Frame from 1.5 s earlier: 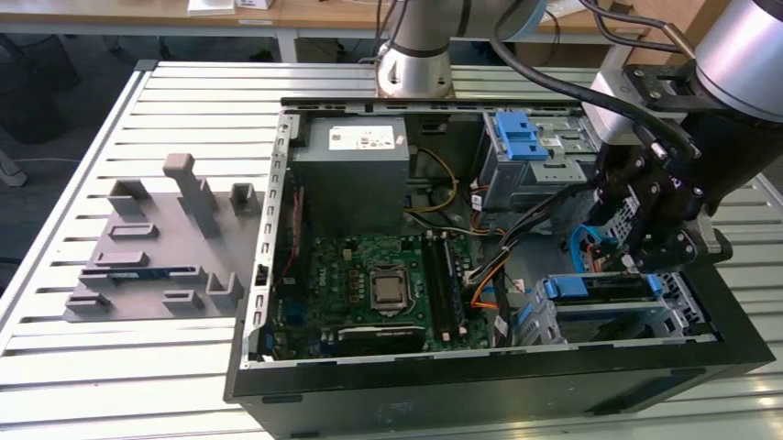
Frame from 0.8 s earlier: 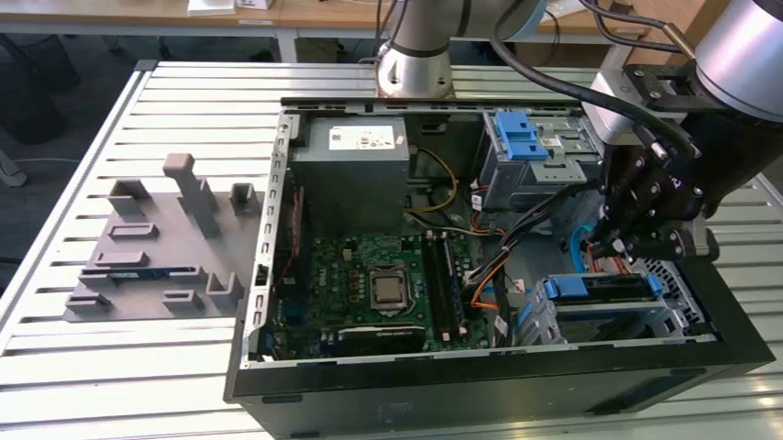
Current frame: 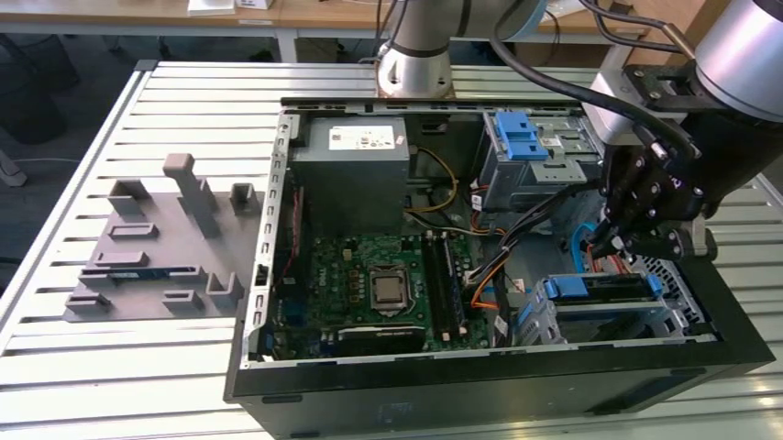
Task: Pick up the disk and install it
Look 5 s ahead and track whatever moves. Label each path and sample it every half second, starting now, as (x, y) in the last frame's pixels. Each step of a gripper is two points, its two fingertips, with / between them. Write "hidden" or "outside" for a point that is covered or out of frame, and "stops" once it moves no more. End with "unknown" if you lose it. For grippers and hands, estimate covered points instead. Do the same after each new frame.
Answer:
gripper: (601, 243)/(603, 249) (603, 247)/(605, 252) (603, 250)/(605, 255) (604, 256)/(607, 262) (604, 258)/(607, 264) (604, 262)/(607, 268) (604, 265)/(606, 271) stops

